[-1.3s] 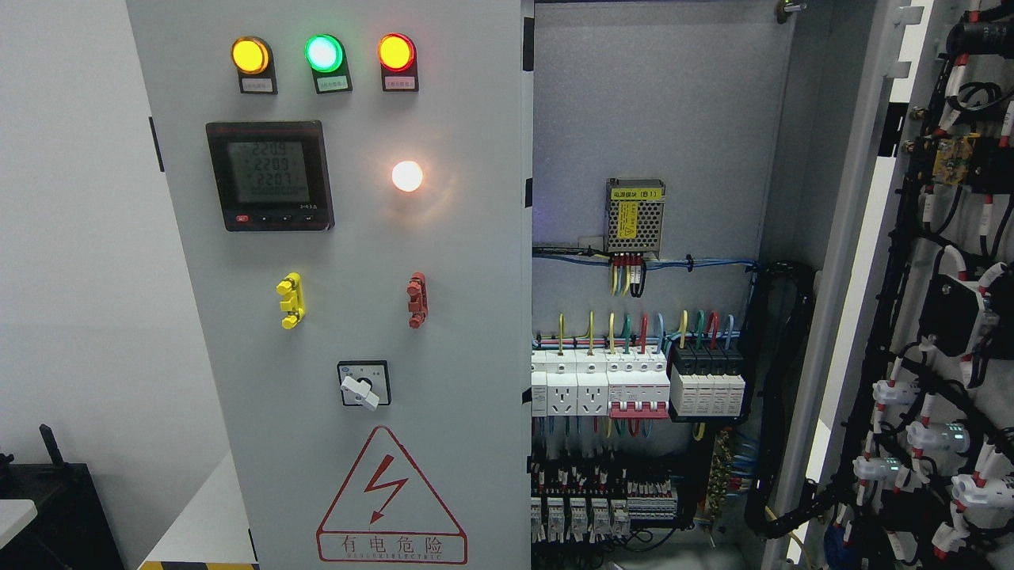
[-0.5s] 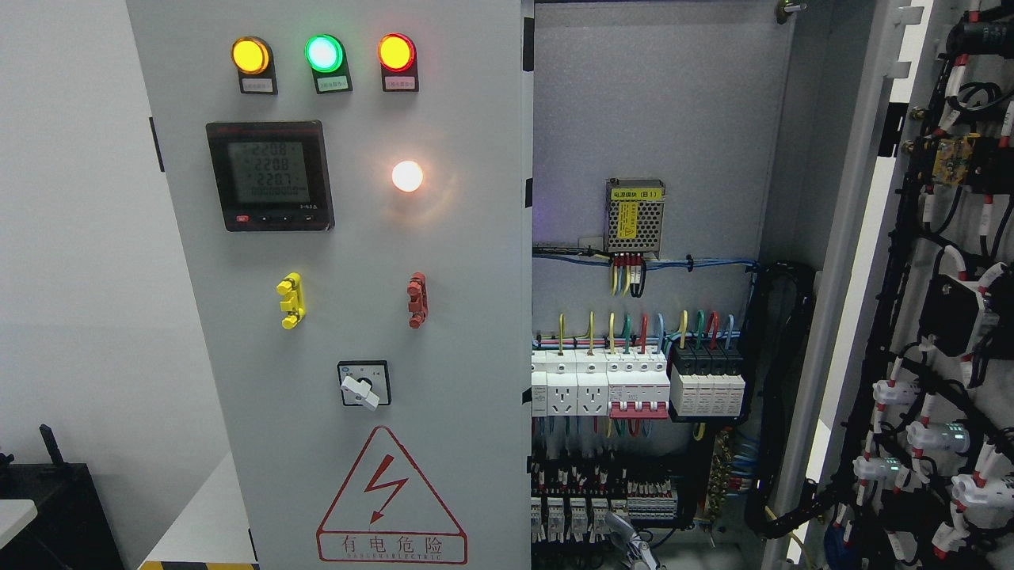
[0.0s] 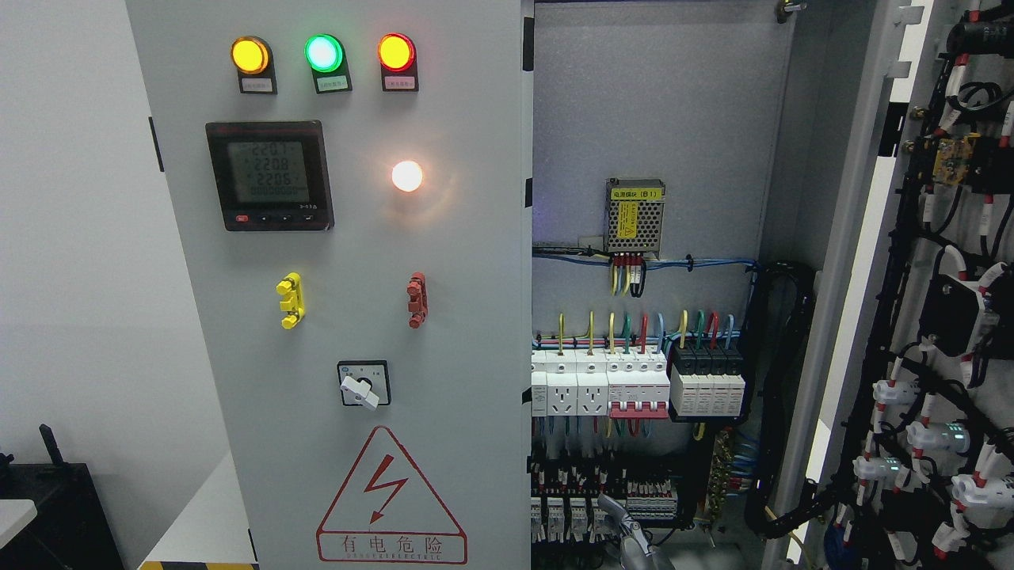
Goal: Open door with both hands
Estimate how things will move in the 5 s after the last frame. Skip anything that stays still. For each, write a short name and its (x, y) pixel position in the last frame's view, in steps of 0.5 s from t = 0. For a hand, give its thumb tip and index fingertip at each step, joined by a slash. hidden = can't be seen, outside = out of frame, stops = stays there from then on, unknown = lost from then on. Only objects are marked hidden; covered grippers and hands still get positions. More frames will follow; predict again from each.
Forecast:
right robot hand: (627, 537)/(602, 499) (615, 521)/(591, 487) (602, 506)/(579, 475) (591, 492)/(569, 464) (589, 478)/(567, 453) (588, 465)/(565, 443) (585, 464)/(561, 444) (579, 463)/(555, 444) (575, 457)/(549, 439) (570, 452)/(543, 434) (565, 448)/(536, 431)

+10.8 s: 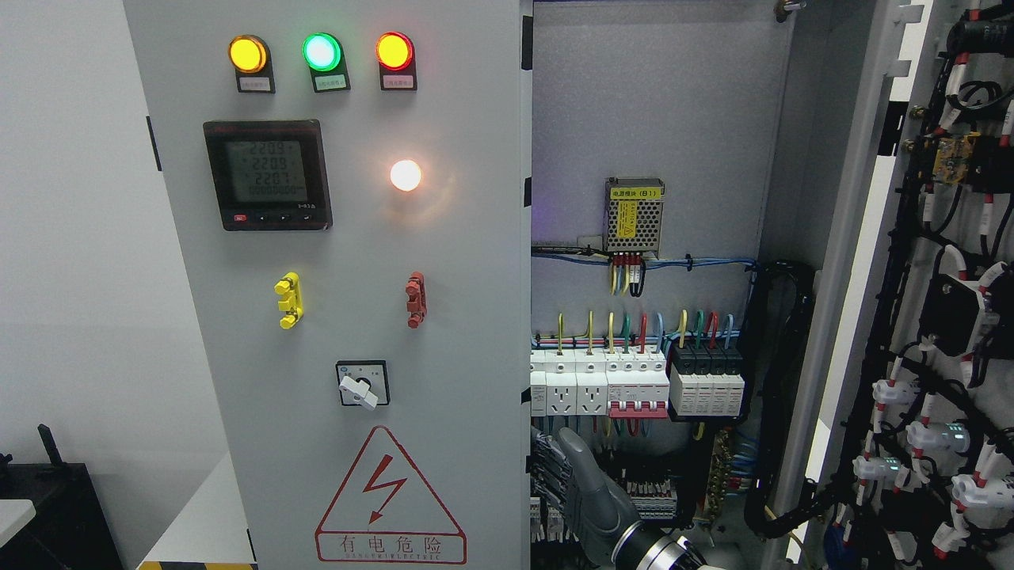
right robot hand: (566, 432)/(521, 426) (567, 431)/(521, 427) (570, 431)/(521, 429) (572, 432)/(521, 431) (572, 434)/(521, 435) (567, 434)/(518, 443) (567, 434)/(517, 445) (561, 443)/(512, 451) (551, 446)/(505, 459) (539, 448)/(501, 463) (536, 447)/(499, 464)

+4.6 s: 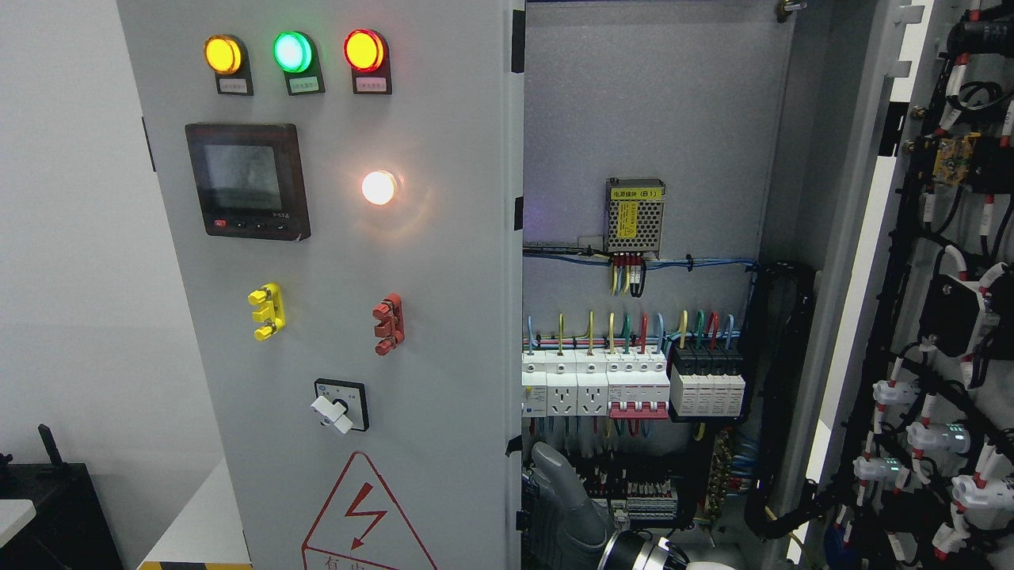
grey cabinet door with indicator lights and meter: (350, 282) (348, 282) (346, 282) (344, 282) (341, 282) (339, 283) (333, 283) (326, 283) (318, 283) (306, 283) (293, 283)
right robot hand: (537, 448)/(501, 464) (535, 446)/(499, 464) (531, 446)/(496, 465) (526, 448)/(491, 468) (521, 451)/(485, 472) (511, 453)/(478, 476) (503, 458)/(470, 482) (498, 464)/(460, 488) (491, 470)/(449, 494) (480, 479)/(433, 505) (470, 489)/(418, 516)

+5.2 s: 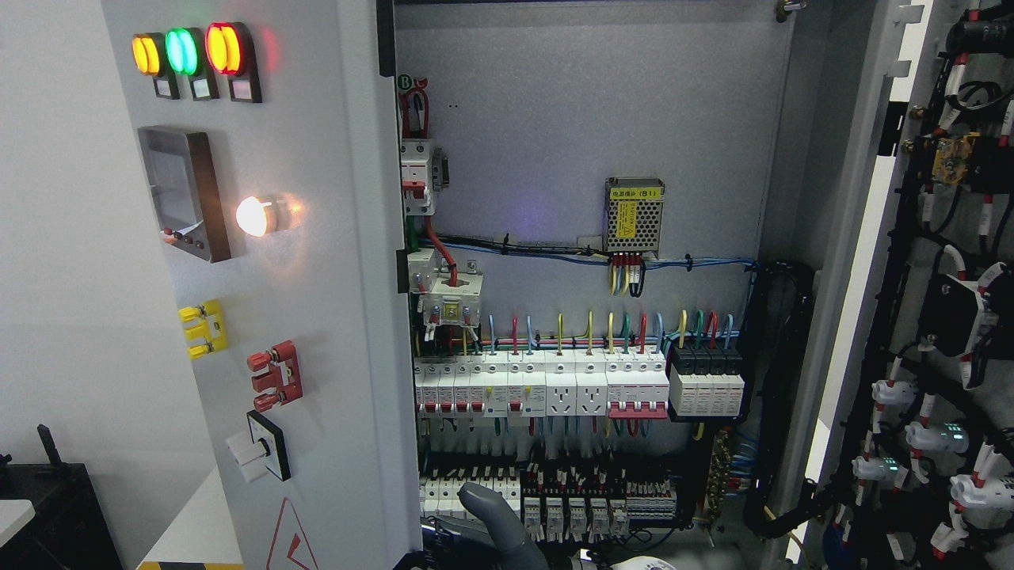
grey cabinet door with indicator lights and meter: (288, 283) (269, 283) (257, 283) (250, 283) (235, 283) (221, 283) (214, 283) (203, 283) (187, 283) (168, 283) (152, 283)
right robot hand: (466, 492)/(412, 521) (447, 496)/(387, 530) (431, 505)/(368, 537) (421, 513)/(358, 545) (409, 522)/(337, 553) (396, 534)/(315, 559) (388, 542)/(302, 563) (376, 548)/(287, 565) (366, 557)/(270, 568) (352, 565)/(257, 568) outside

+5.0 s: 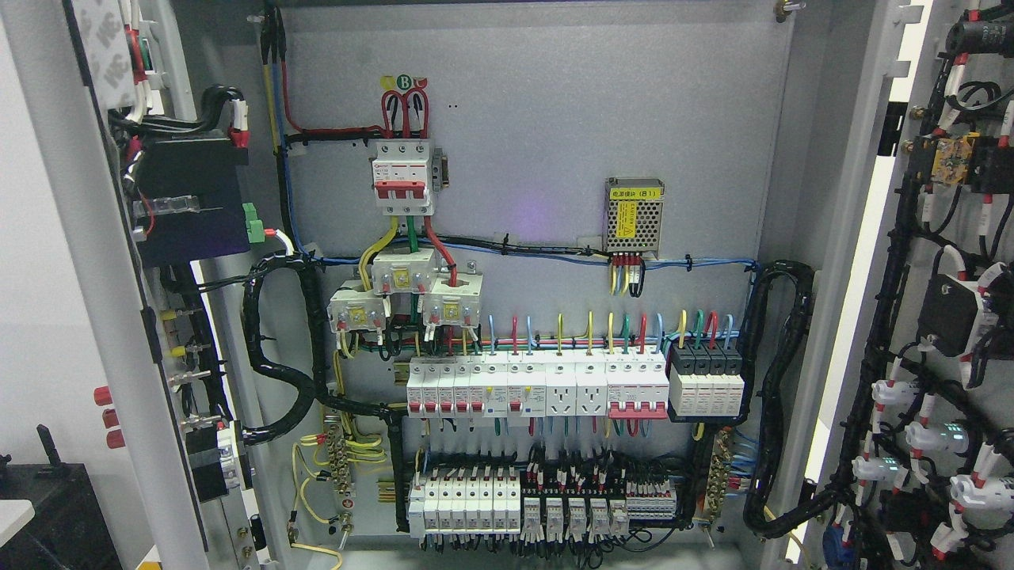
grey cabinet door with indicator lights and meter: (152, 283) (142, 283) (129, 285) (119, 288) (113, 291) (109, 295) (105, 298) (101, 301) stops

